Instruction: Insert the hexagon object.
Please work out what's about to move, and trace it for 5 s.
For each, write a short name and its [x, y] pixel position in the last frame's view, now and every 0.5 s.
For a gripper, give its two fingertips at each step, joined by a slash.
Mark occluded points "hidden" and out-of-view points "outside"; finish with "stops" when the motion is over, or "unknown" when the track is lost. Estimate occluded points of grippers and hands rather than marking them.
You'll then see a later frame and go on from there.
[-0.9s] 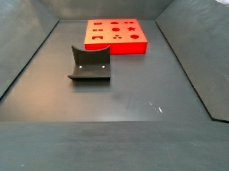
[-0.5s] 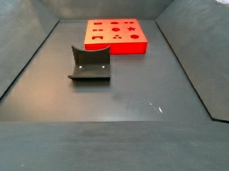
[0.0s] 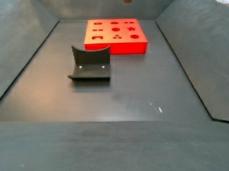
brown hexagonal peg: [127, 1] [130, 7] [133, 13] [134, 17] [135, 19] [135, 22] [135, 22] [137, 23] [137, 25] [137, 30] [132, 34]
robot gripper: outside outside outside [129, 13]/[141, 14] [130, 15]/[141, 16] [130, 18]/[141, 19] [130, 17]/[141, 19] [132, 18]/[142, 20] [133, 21]/[143, 23] [132, 26]/[142, 28] [127, 31]/[137, 33]

